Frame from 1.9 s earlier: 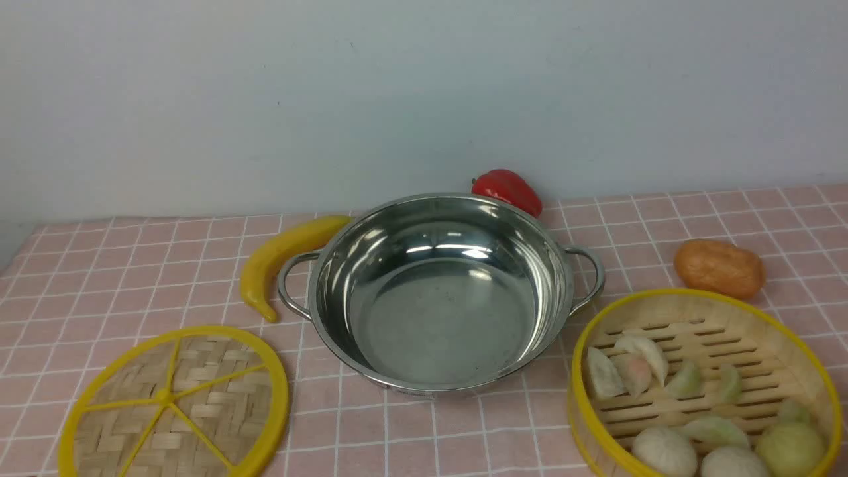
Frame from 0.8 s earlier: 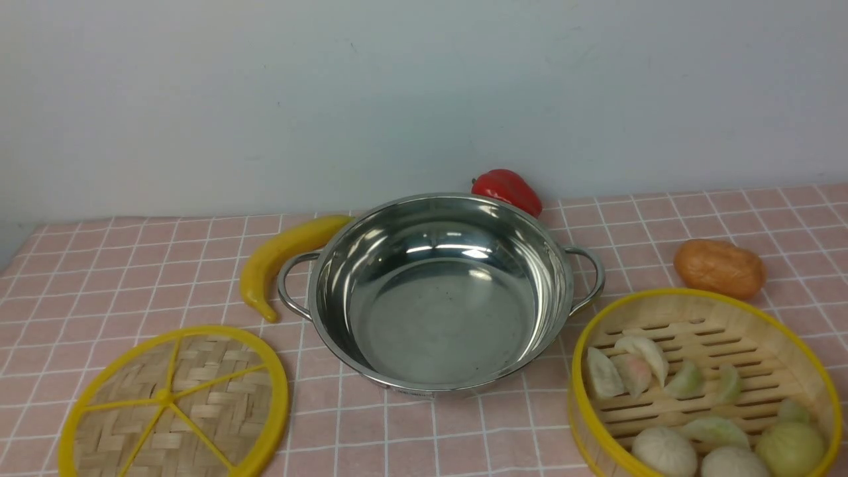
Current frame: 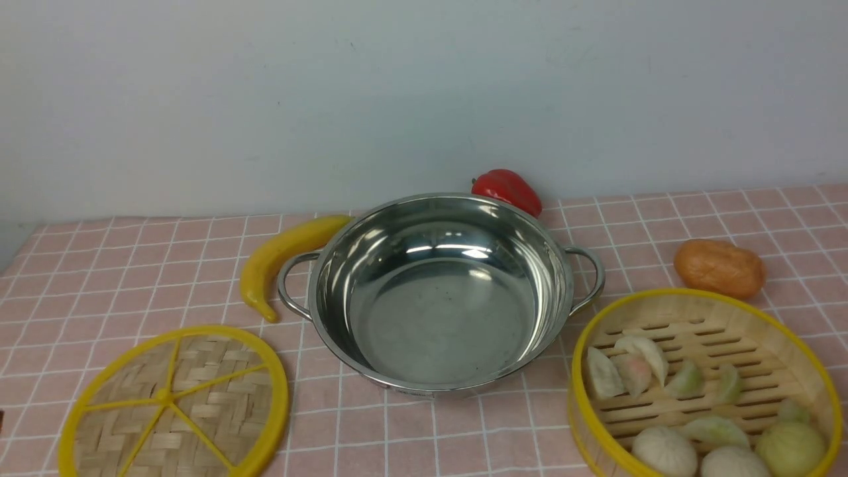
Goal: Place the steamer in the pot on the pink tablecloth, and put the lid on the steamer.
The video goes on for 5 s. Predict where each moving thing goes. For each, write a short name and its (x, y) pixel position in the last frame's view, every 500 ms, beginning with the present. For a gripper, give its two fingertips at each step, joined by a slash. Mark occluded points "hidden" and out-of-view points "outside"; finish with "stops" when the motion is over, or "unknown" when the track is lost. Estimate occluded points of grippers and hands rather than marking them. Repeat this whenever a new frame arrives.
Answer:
bamboo steamer with dumplings: (705, 395) (705, 395) (705, 395) (705, 395) (705, 395) (705, 395) (705, 395) (706, 395) (710, 399) (724, 407) (686, 356)
robot's left gripper: outside outside/(58, 432) outside outside outside outside/(25, 380) (26, 432)/(66, 428) stops
robot's right gripper: outside outside outside outside outside outside (842, 363)/outside (816, 369)/(846, 366) (813, 383)/(822, 383) outside outside

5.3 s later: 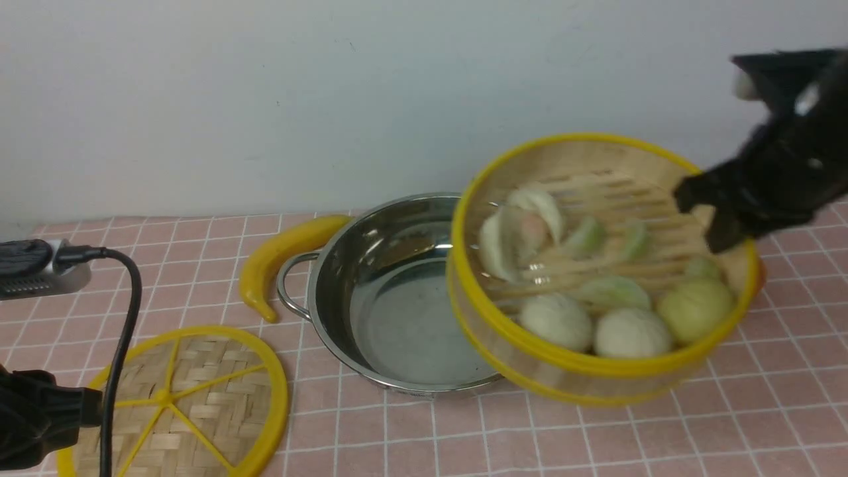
bamboo steamer with dumplings: (603, 269) (475, 229) (462, 255) (451, 279) (446, 288) stops
yellow-rimmed woven lid: (174, 408) (174, 408) (174, 408) (174, 408) (174, 408) (174, 408) (174, 408) (174, 408) (174, 408) (162, 406) (215, 257)
robot's left gripper: (26, 431)/(67, 428) (26, 431)/(67, 428) (27, 431)/(68, 427) (27, 431)/(68, 427) (27, 431)/(68, 427) (27, 431)/(68, 427) (36, 387)/(76, 383) (119, 381)/(150, 378) (150, 389)/(178, 386) (157, 395)/(172, 393) (143, 202)/(160, 203)
robot's right gripper: (736, 249)/(744, 249) (558, 223)/(565, 222) (529, 237)/(535, 236) (541, 245)/(547, 243) (533, 264)/(539, 263) (527, 266)/(540, 263) (514, 205)/(555, 197) outside outside outside outside

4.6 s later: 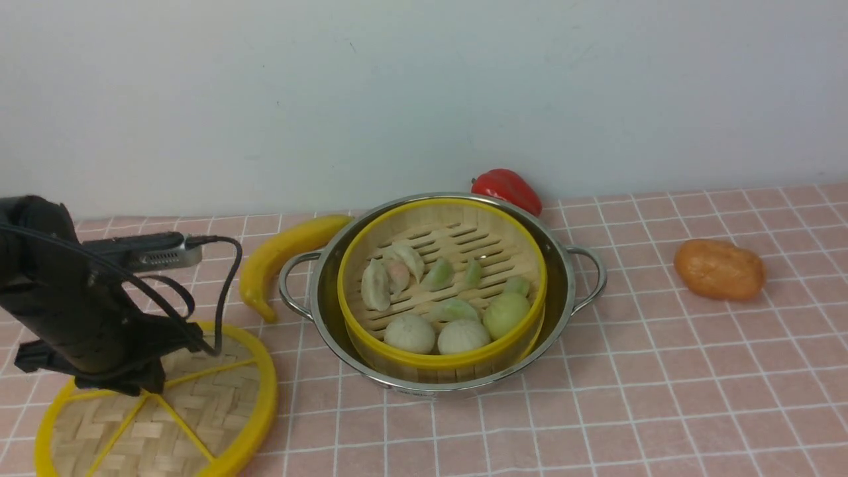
yellow-rimmed woven lid: (156, 405) (229, 220) (432, 257) (436, 270) (439, 279) stops
robot's left gripper: (149, 388)/(164, 387) (193, 186)/(209, 187) (425, 218)/(438, 223) (431, 221)/(444, 226) (434, 243)/(447, 248) (437, 239)/(449, 244) (437, 242)/(450, 247) (423, 234)/(460, 251) (310, 24)/(383, 50) outside (51, 305)/(51, 305)

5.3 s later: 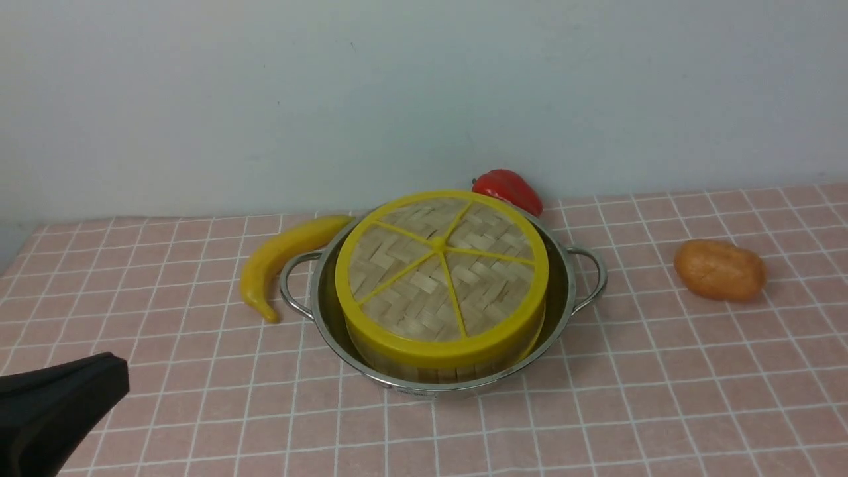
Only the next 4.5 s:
robot's left gripper: (108, 373)/(109, 373) (109, 367)/(114, 370) outside outside outside outside outside stops

